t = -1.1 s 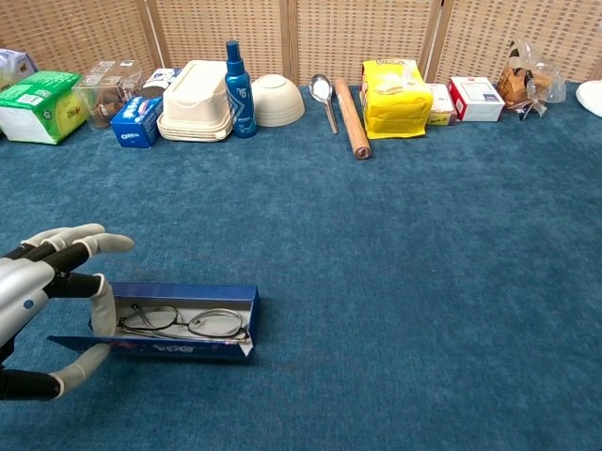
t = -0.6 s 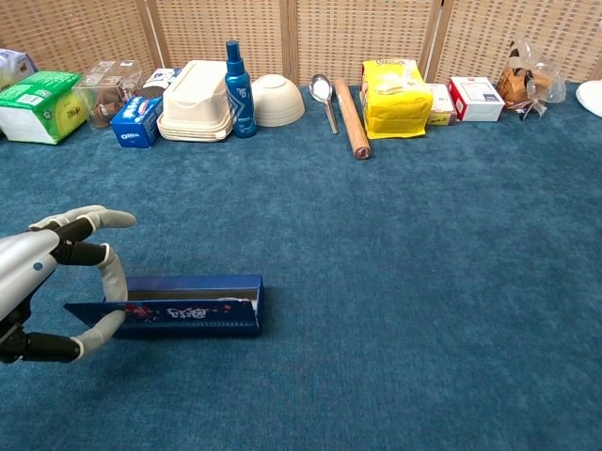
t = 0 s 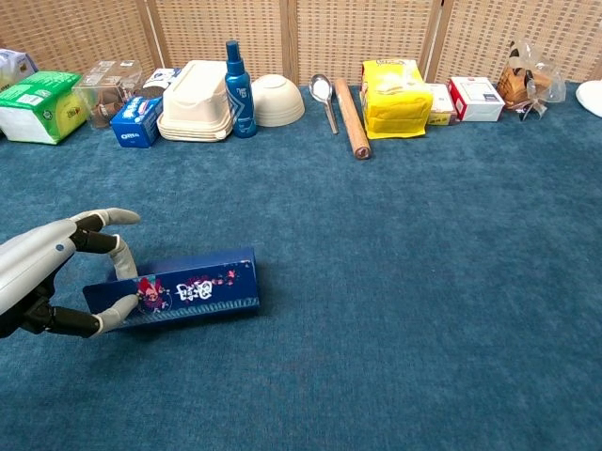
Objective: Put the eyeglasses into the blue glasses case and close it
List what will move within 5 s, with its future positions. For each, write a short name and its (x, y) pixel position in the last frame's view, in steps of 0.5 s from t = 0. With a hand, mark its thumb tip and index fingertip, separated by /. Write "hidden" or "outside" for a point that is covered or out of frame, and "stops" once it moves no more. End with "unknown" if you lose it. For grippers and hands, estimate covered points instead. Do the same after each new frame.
blue glasses case: (175, 289) (176, 263) (171, 259) (163, 253) (156, 246) (133, 234) (115, 228) (108, 232) stops
five-fingered robot hand: (134, 299)/(128, 281) (137, 277)/(133, 265) (129, 261)/(124, 251) (123, 246)/(117, 233) (119, 240)/(112, 226) (97, 232)/(87, 218) (72, 222)/(69, 208) (53, 221)/(62, 193) (61, 218)/(51, 148) (56, 218)/(45, 153) (62, 199)/(52, 131)

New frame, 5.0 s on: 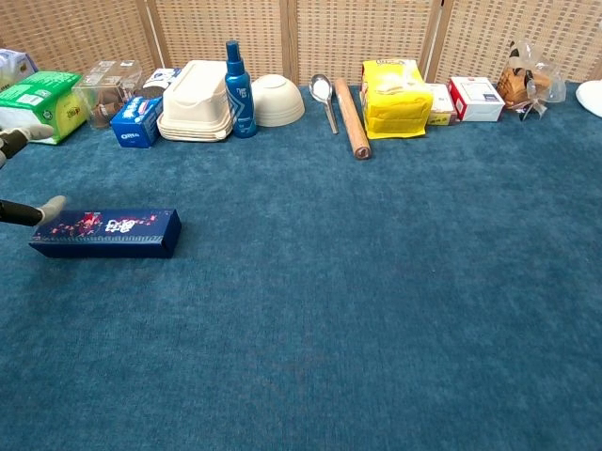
blue glasses case: (105, 233) (105, 233) (105, 233) (106, 234) (128, 233) (175, 218) (216, 222) stops
five-fingered robot hand: (62, 199)/(52, 131) (51, 241)/(70, 167) (56, 250)/(79, 181) (87, 249)/(103, 204) (123, 240)/(128, 207) (171, 225)/(178, 191) (201, 228)/(214, 183) (139, 221)/(153, 148) (5, 198)/(10, 114) outside outside

